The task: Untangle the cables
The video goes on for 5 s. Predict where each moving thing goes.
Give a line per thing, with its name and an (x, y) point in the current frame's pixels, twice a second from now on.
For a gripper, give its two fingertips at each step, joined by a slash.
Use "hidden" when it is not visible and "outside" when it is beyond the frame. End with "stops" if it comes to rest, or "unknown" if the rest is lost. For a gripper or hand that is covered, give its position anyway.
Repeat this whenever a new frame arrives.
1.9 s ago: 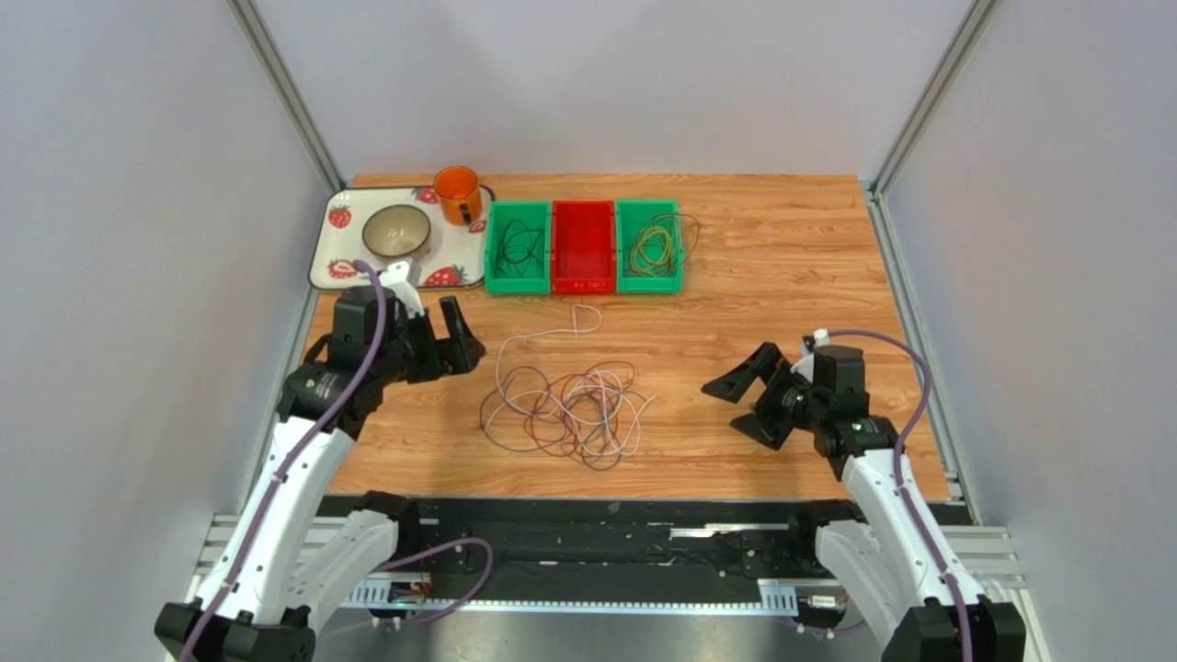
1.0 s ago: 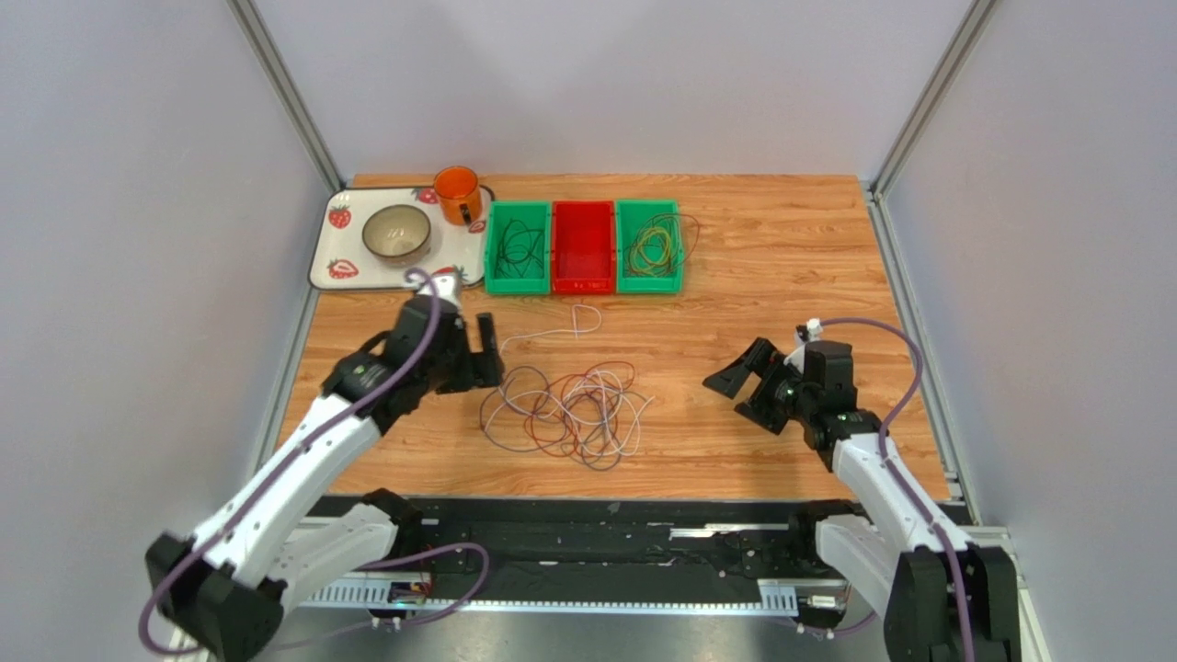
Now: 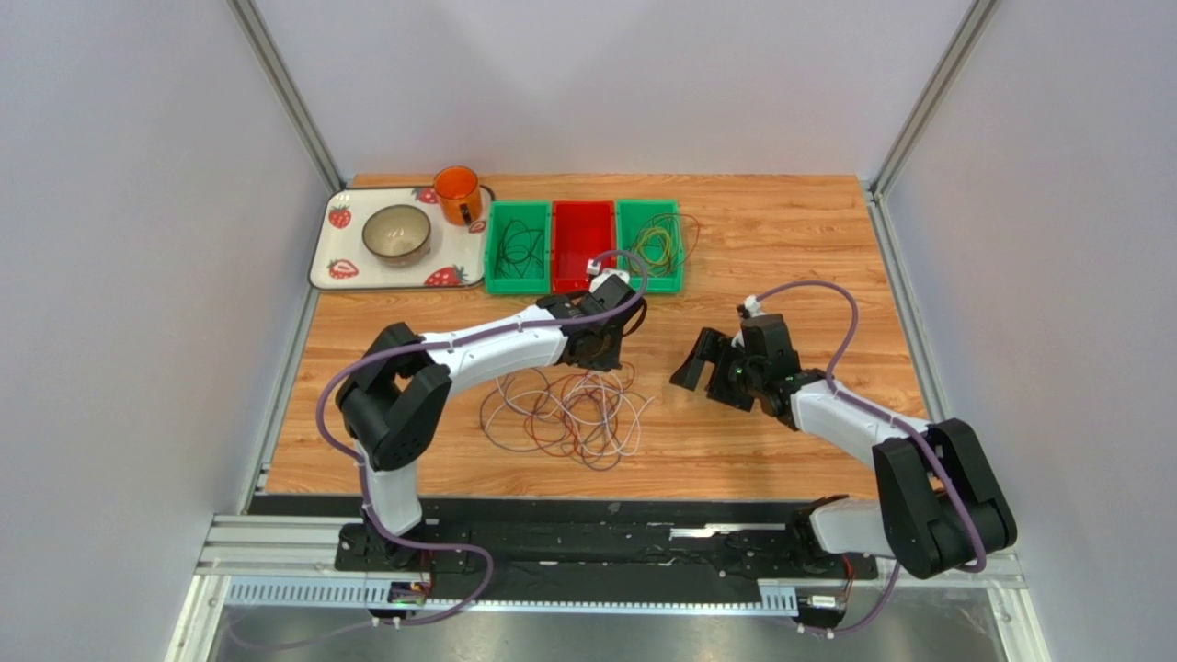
white cable: (561, 368) (561, 368) (561, 368) (561, 368) (557, 360) (533, 326) (526, 278) (531, 260) (516, 263) (513, 270) (662, 317)
red cable: (577, 406) (577, 406) (577, 406) (577, 406) (575, 406) (562, 401) (550, 404) (555, 406) (555, 406) (563, 406) (616, 403)
white cable: (600, 414) (600, 414) (600, 414) (600, 414) (597, 414) (580, 418) (567, 423) (566, 425) (566, 425) (574, 424) (626, 418)
dark blue cable: (544, 414) (544, 414) (544, 414) (544, 414) (543, 414) (532, 412) (521, 414) (526, 417) (526, 417) (529, 419) (560, 433)
robot's left gripper: (603, 362)/(603, 362) (591, 303)/(600, 305) (577, 363)/(610, 370) (596, 369)/(596, 369) (599, 264)/(599, 264) (449, 159)/(449, 159) (475, 41)/(475, 41) (486, 6)/(486, 6) (428, 24)/(428, 24) (373, 57)/(389, 58) (488, 300)/(546, 304)
robot's right gripper: (672, 379)/(707, 394) (666, 380)/(701, 392) (664, 381)/(699, 392) (663, 381)/(697, 392) (662, 380)/(695, 391) (661, 380)/(694, 390) (661, 362)/(692, 361) (576, 409)/(604, 384) (519, 360)/(524, 355) (531, 320)/(531, 320) (605, 171)/(605, 171)

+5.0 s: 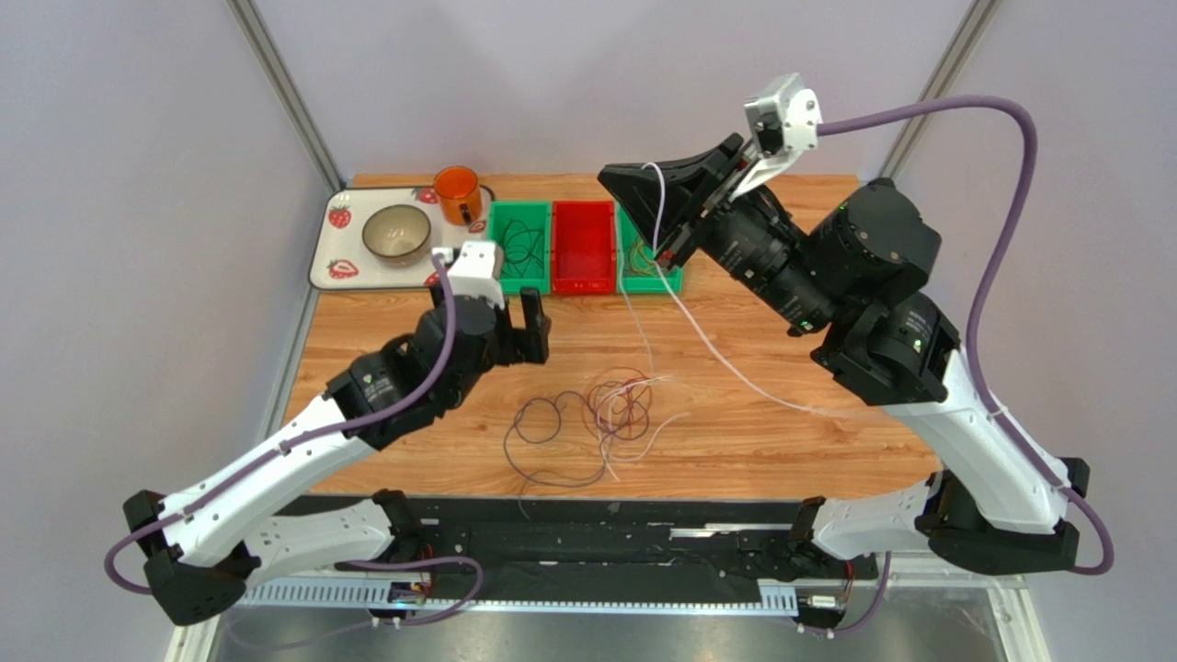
white cable: (677, 322) (598, 304) (587, 278) (576, 241) (585, 210) (574, 226) (595, 191) (586, 192) (584, 196) (603, 190) (592, 213)
robot's left gripper: (491, 313)/(547, 318) (517, 374)/(562, 382) (438, 388)/(488, 390) (407, 426)/(452, 431) (406, 427)/(452, 432) (406, 427)/(452, 431) (404, 426)/(450, 430) stops
robot's right gripper: (603, 171)/(603, 171) (591, 160)/(591, 160) (559, 104)/(559, 104) (575, 49)/(575, 49) (589, 41)/(589, 41) (594, 67)/(594, 67) (595, 27)/(595, 27) (594, 32)/(594, 32) (597, 36)/(597, 36) (611, 46)/(611, 46) (595, 77)/(595, 77)

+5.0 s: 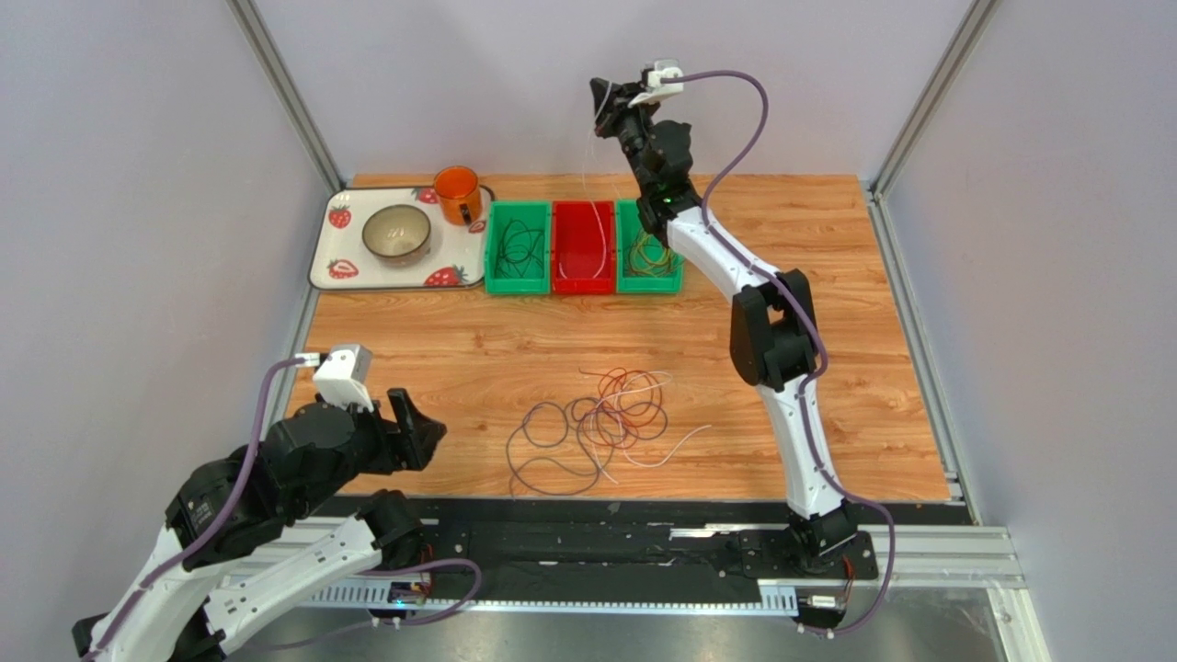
white cable: (592, 213) (576, 208) (582, 212) (577, 189) (587, 196) (592, 179) (588, 209) (578, 200) (586, 226) (585, 240) (583, 249)
robot's right gripper: (597, 80)/(597, 80) (579, 53)/(579, 53) (576, 81)/(576, 81) (584, 8)/(584, 8) (582, 44)/(582, 44) (607, 20)/(607, 20) (592, 97)/(592, 97) (569, 69)/(569, 69) (571, 116)/(571, 116) (571, 132)/(571, 132) (586, 211)/(586, 211)

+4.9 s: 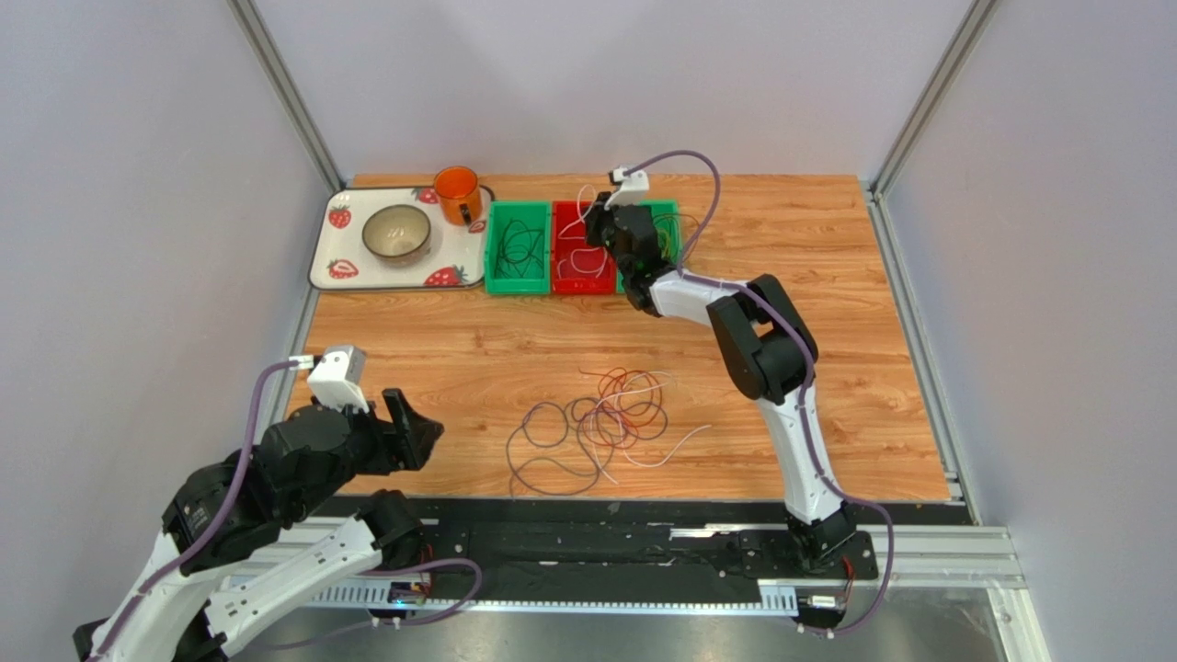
red cable: (623, 403) (623, 403) (623, 403) (623, 403) (623, 403) (623, 403) (623, 403) (623, 403) (622, 393) (613, 312) (565, 242)
white cable: (635, 421) (635, 421) (635, 421) (635, 421) (635, 421) (635, 421) (635, 421) (635, 421) (633, 416) (616, 379) (603, 396)
robot's left gripper: (396, 425)/(441, 424) (397, 425)/(442, 425) (404, 424)/(451, 424) (415, 421)/(465, 422) (472, 396)/(519, 399) (574, 382)/(611, 394) (605, 373)/(610, 375) (609, 372)/(609, 372) (605, 367)/(605, 367) (572, 223)/(572, 223) (495, 114)/(495, 114)
robot's right gripper: (587, 208)/(587, 208) (571, 242)/(586, 243) (572, 245)/(612, 249) (613, 235)/(656, 241) (668, 338)/(707, 345) (689, 372)/(723, 384) (662, 372)/(694, 383) (658, 384)/(668, 389) (661, 379)/(661, 379) stops

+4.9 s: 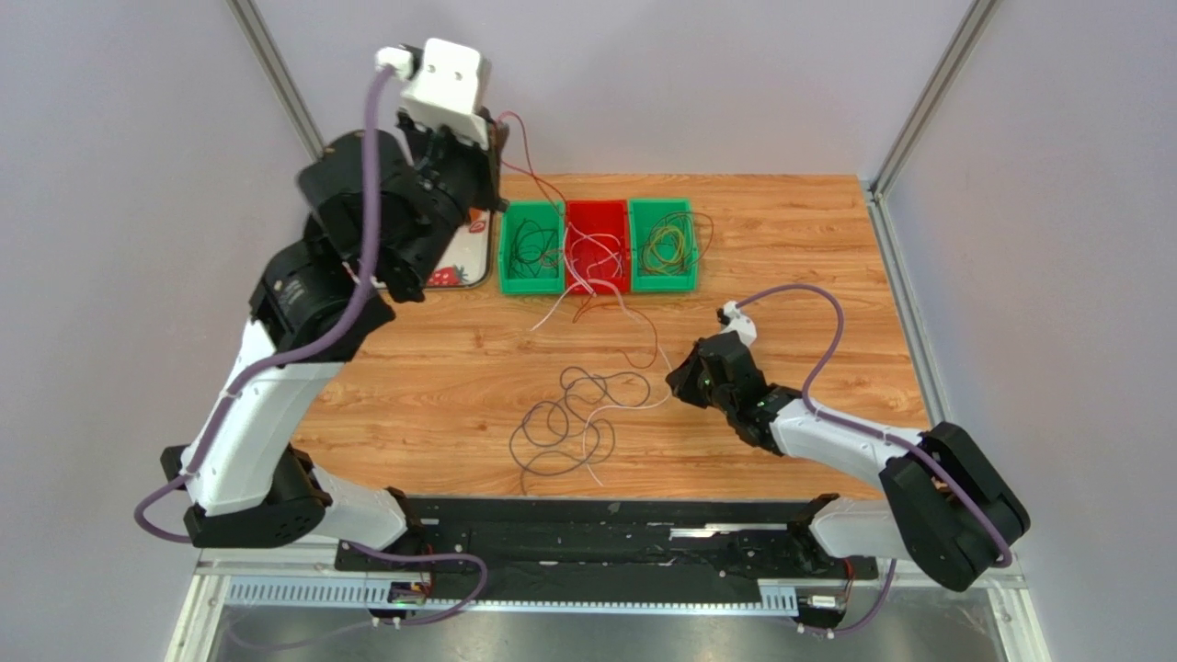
red cable: (576, 246) (468, 201) (485, 174) (495, 135) (500, 84) (466, 54) (484, 53) (230, 233) (346, 245) (491, 129) (523, 97)
white cable: (603, 393) (597, 416) (596, 421) stops
robot's left gripper: (503, 126)/(503, 126) (345, 6)/(345, 6) (445, 25)/(445, 25) outside outside outside outside outside outside outside outside

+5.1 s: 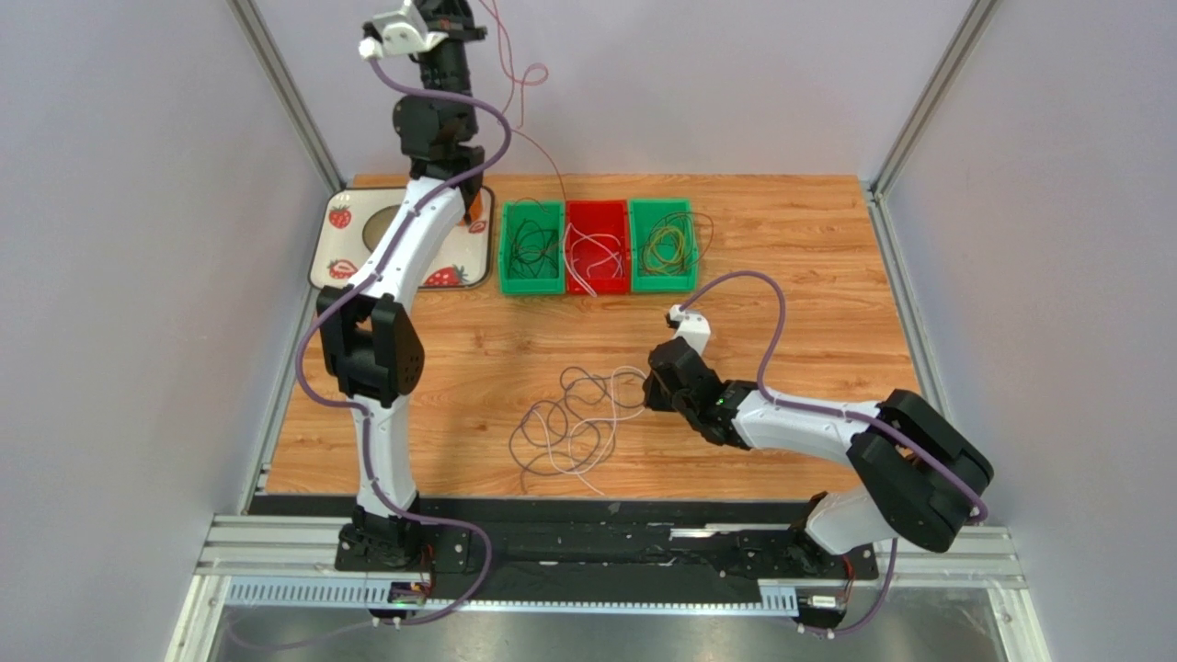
red cable: (524, 99) (505, 112) (511, 165) (525, 213) (531, 208) (530, 211) (530, 221) (530, 228) stops
robot's left gripper: outside (438, 14)/(438, 14) (455, 75)/(455, 75) (497, 174)/(497, 174) (502, 137)/(502, 137) (484, 105)/(484, 105) (493, 152)/(493, 152) (488, 157)/(488, 157) (501, 187)/(512, 186) (502, 191)/(549, 194) (439, 252)/(497, 251)

